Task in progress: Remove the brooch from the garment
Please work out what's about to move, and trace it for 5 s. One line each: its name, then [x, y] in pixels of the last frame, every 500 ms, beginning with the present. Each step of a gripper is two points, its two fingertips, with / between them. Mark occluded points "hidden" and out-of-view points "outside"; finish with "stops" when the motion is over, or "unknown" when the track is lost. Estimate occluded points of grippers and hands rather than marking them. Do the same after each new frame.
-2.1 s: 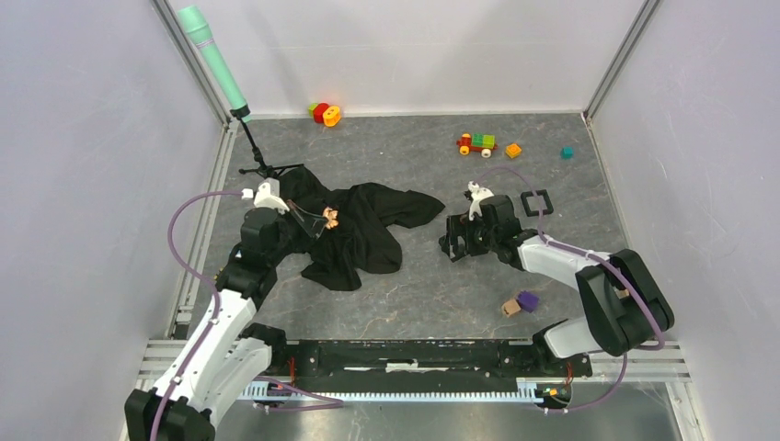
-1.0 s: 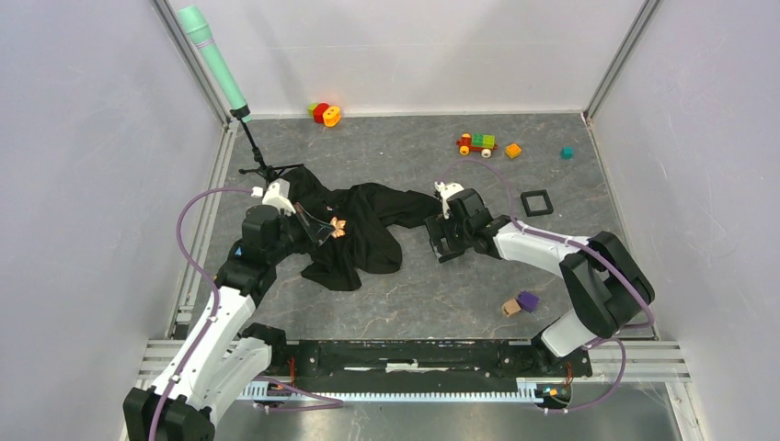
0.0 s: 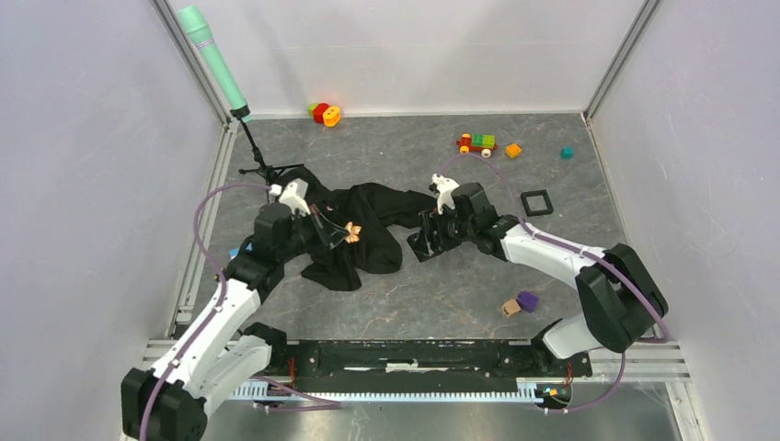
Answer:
orange leaf-shaped brooch: [352, 233] [383, 241] [389, 243] [384, 250] [386, 252] [384, 241] [392, 240] [397, 244] [399, 252] [406, 260] [413, 265]
small black square box: [424, 246] [417, 256] [412, 258] [414, 259] [411, 257] [406, 254] [406, 252] [405, 250] [405, 250] [412, 253] [419, 258]
robot's left gripper: [347, 232]/[347, 232] [380, 241]/[380, 241] [384, 243]/[384, 243] [377, 249]/[377, 249] [379, 246]/[379, 246] [378, 239]/[378, 239] [388, 240]/[388, 240] [395, 244]/[395, 244] [397, 245]/[402, 257] [394, 249]/[402, 271] [390, 254]/[406, 284]
robot's right gripper: [416, 246]/[436, 237] [407, 253]/[423, 246] [405, 251]/[420, 245] [408, 253]/[422, 250] [413, 244]/[423, 247] [412, 242]/[419, 247] [412, 239]/[417, 245] [412, 237]/[416, 243] [412, 236]/[416, 243] [419, 237]/[423, 245] [427, 246]/[433, 256]

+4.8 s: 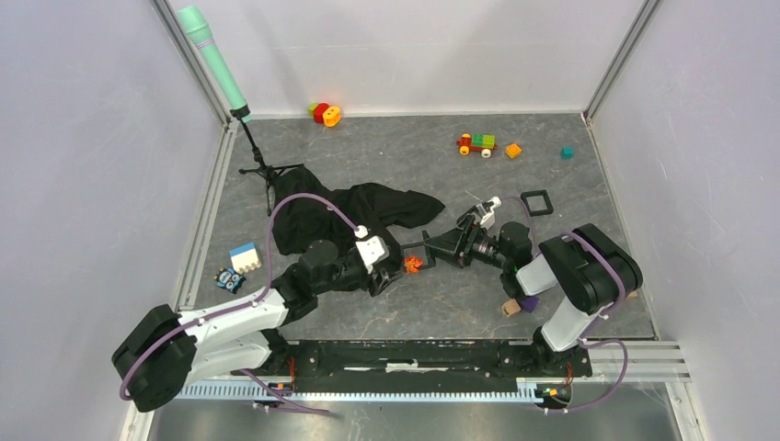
orange leaf-shaped brooch: [412, 263] [415, 268] [416, 268] [416, 267] [416, 267] [414, 265] [415, 267] [416, 266] [417, 262] [429, 259] [455, 251]
small black square box: [418, 256] [420, 260] [420, 261] [420, 261] [420, 262] [419, 262] [419, 264] [420, 263] [421, 262] [433, 259] [461, 250]
robot's left gripper: [390, 249]/[403, 274] [393, 257]/[409, 286] [408, 251]/[421, 281] [409, 247]/[422, 278] [411, 239]/[423, 267] [406, 241]/[417, 273] [403, 246]/[413, 278] [406, 247]/[414, 275] [409, 239]/[419, 269] [388, 226]/[406, 256] [345, 231]/[376, 245]
robot's right gripper: [425, 242]/[431, 250] [427, 246]/[432, 254] [428, 248]/[432, 256] [427, 249]/[432, 256] [427, 250]/[431, 257] [427, 250]/[431, 257] [426, 250]/[430, 257] [426, 251]/[430, 258] [425, 252]/[430, 258] [438, 246]/[446, 253] [458, 241]/[475, 244]

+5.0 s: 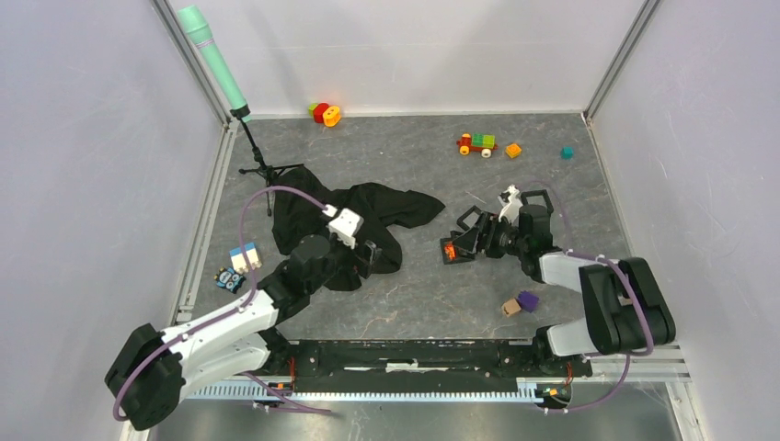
orange leaf-shaped brooch: [451, 251] [498, 249] [503, 251] [503, 251] [503, 251] [503, 251] [503, 251] [503, 251] [503, 251] [503, 251] hidden
black printed T-shirt: [349, 224] [349, 224] [349, 224] [349, 224] [349, 221] [357, 179] [370, 157] [382, 160] [369, 162] [359, 191] [362, 221]
small black square box: [457, 250] [499, 249] [503, 250] [503, 250] [503, 250] [503, 250] [503, 250] [503, 250] [503, 250] [503, 250] hidden
robot's left gripper: [351, 231]/[380, 249] [328, 234]/[361, 240] [322, 247]/[349, 245] [332, 265]/[356, 265] [339, 263]/[339, 263] [276, 182]/[276, 182] [190, 150]/[190, 150] [241, 149]/[241, 149] [224, 113]/[224, 113] [318, 272]/[318, 272] [312, 296]/[331, 297]
robot's right gripper: [454, 242]/[470, 245] [487, 245]/[511, 245] [474, 229]/[506, 226] [422, 206]/[448, 197] [420, 199]/[420, 199] [468, 91]/[468, 91] [535, 48]/[535, 48] [510, 60]/[510, 60] [508, 58]/[508, 58] [426, 215]/[443, 210] [369, 208]/[389, 197]

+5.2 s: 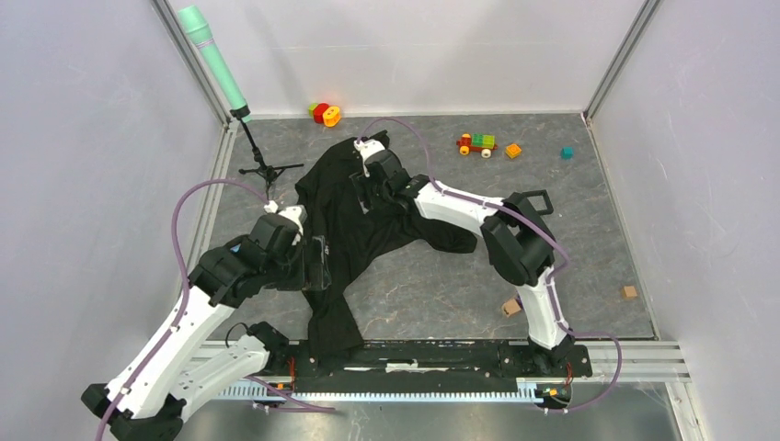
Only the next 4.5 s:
black printed T-shirt: [361, 228] [361, 228] [361, 228] [367, 234] [372, 241] [371, 234] [373, 219] stops
robot's left gripper: [295, 279]/[329, 278] [300, 246]/[323, 235] [308, 248]/[324, 237] [310, 244]/[326, 233] [324, 235]/[324, 235] [306, 218]/[306, 218] [290, 210]/[316, 192] [274, 227]/[305, 218] [267, 223]/[299, 218] [276, 204]/[307, 202]
robot's right gripper: [363, 200]/[383, 190] [359, 198]/[367, 194] [393, 197]/[393, 197] [466, 243]/[466, 243] [442, 307]/[442, 307] [467, 277]/[467, 277] [461, 227]/[494, 218] [521, 223]/[559, 226] [532, 211]/[570, 216] [532, 213]/[569, 218]

